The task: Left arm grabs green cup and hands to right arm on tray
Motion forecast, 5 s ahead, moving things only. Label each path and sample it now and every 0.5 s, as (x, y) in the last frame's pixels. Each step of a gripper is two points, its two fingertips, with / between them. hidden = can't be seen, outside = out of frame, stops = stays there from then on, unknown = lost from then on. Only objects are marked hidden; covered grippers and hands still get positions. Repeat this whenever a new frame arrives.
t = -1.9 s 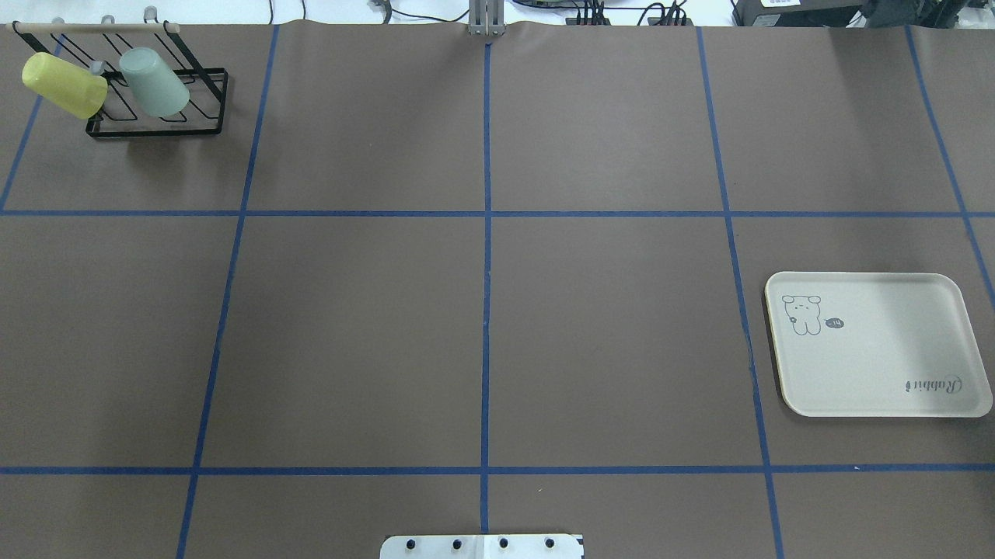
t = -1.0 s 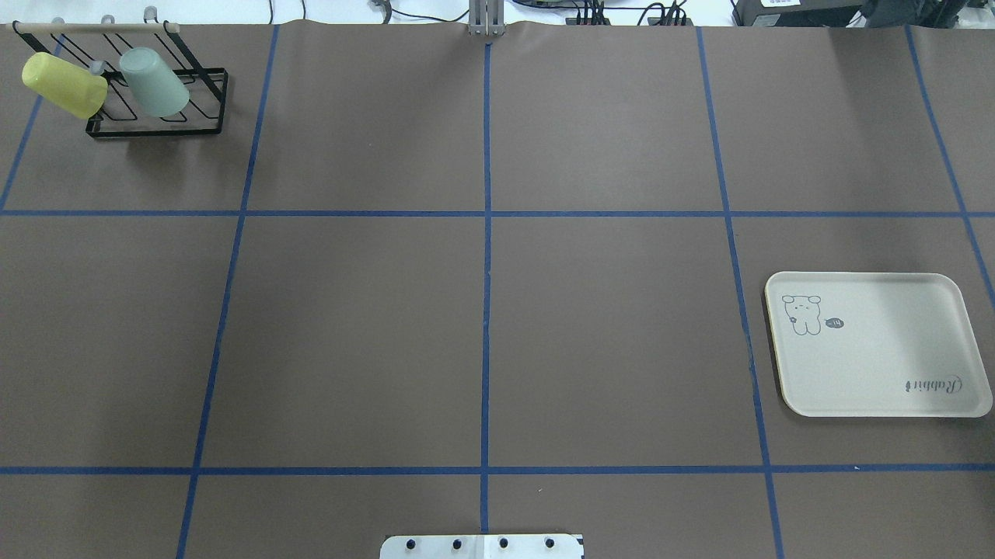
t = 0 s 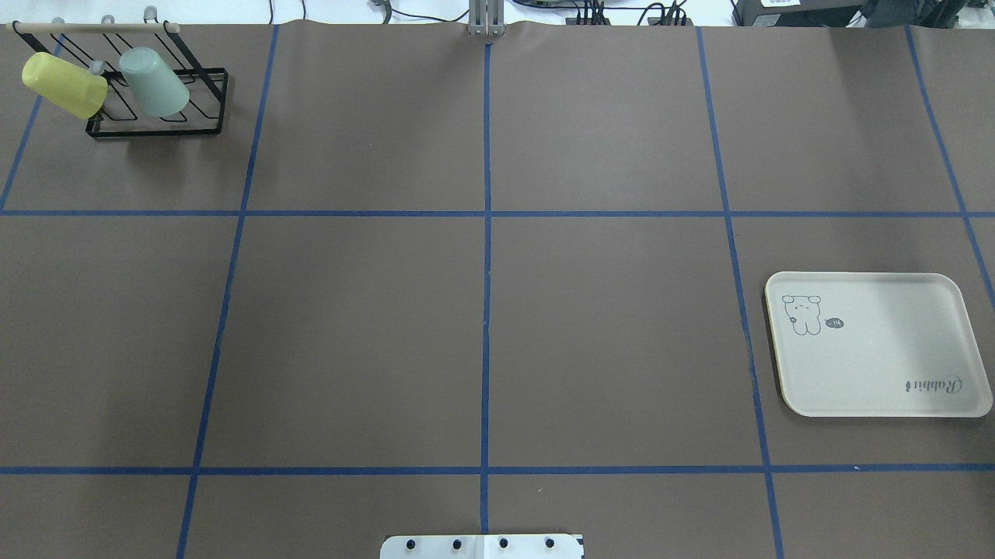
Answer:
robot's left gripper: outside outside outside outside outside/(61, 96) (56, 91)/(114, 100) (90, 80)/(148, 91) (112, 85)/(169, 95) (117, 82)/(173, 92) stops

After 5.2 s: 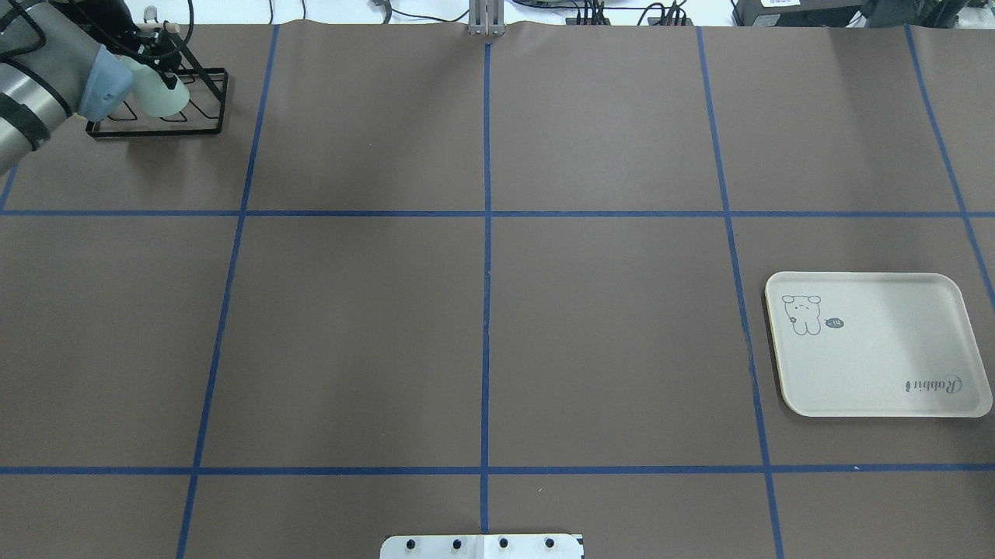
pale green cup: (154, 82) (154, 82) (154, 82) (151, 73) (144, 55) (136, 37) (173, 40) (330, 90) (449, 128) (516, 140) (562, 135)
robot's left gripper: (118, 77)/(172, 86) (122, 72)/(171, 80) (115, 64)/(165, 74) (120, 61)/(166, 69) (93, 16)/(136, 21) outside/(118, 0) (121, 11)/(171, 4) (294, 94)/(339, 67) (412, 131)/(450, 85) (478, 163)/(510, 104) (525, 170)/(544, 91)
robot's right gripper: outside outside outside outside outside outside (971, 200)/outside (837, 158)/(887, 164) (734, 151)/(775, 176) (709, 144)/(732, 189) (677, 162)/(676, 224)

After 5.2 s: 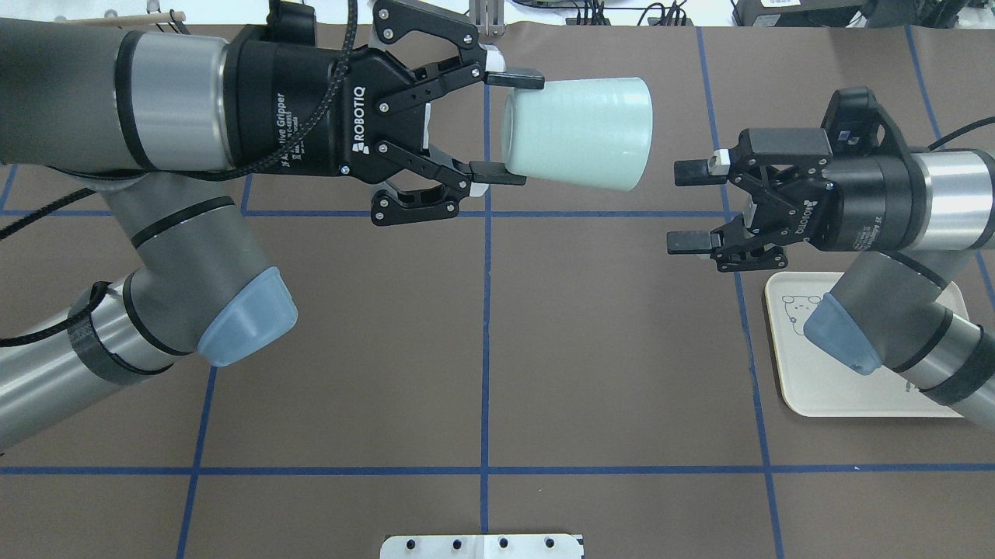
pale green cup: (578, 134) (586, 143) (594, 152) (602, 161) (611, 170) (621, 179) (646, 182) (684, 188) (777, 207) (847, 240) (899, 288)
robot's left gripper: (527, 169)/(543, 87) (528, 180)/(538, 96) (543, 190)/(554, 107) (568, 204)/(579, 122) (573, 206)/(584, 127) (562, 215)/(579, 109) (511, 184)/(525, 68) (409, 112)/(422, 1) (353, 97)/(392, 16) (285, 88)/(343, 38) (247, 91)/(312, 57)
robot's right gripper: (673, 175)/(666, 238) (668, 180)/(645, 252) (654, 167)/(628, 242) (635, 168)/(610, 241) (624, 184)/(607, 233) (618, 209)/(616, 213) (632, 200)/(630, 204) (689, 221)/(689, 224) (790, 225)/(790, 227) (873, 255)/(874, 256) (922, 295)/(924, 295)

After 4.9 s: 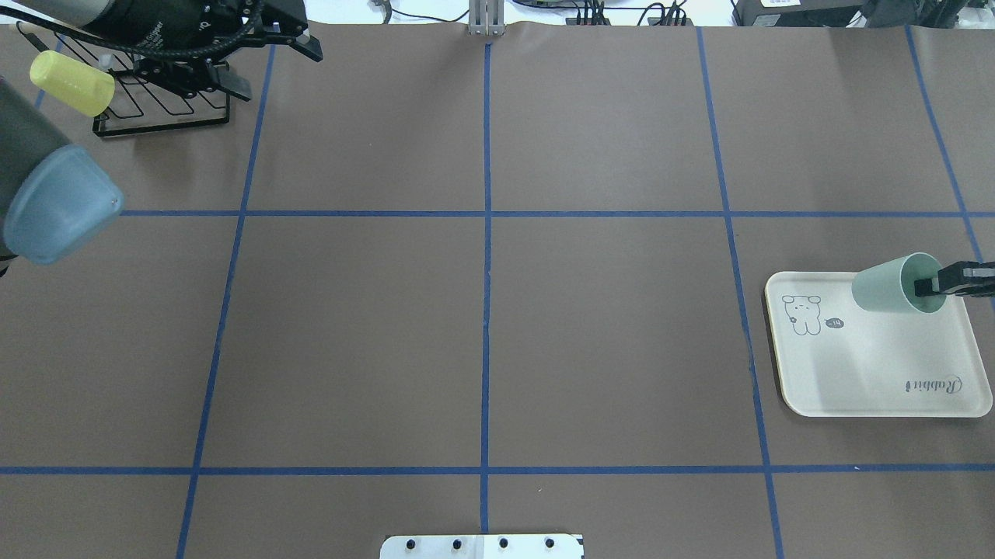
pale green cup: (899, 284) (901, 306) (891, 320) (883, 329) stops
robot's left gripper: (251, 91)/(315, 56) (246, 94)/(312, 62) (249, 97)/(314, 65) (249, 98)/(315, 66) (237, 101)/(303, 70) (108, 147)/(175, 140) outside/(9, 234) outside outside outside outside
robot's right gripper: (918, 290)/(920, 291) (922, 308)/(924, 308) (909, 322)/(911, 322) (902, 332)/(905, 332) (899, 320)/(942, 321) (953, 279)/outside outside outside outside outside outside

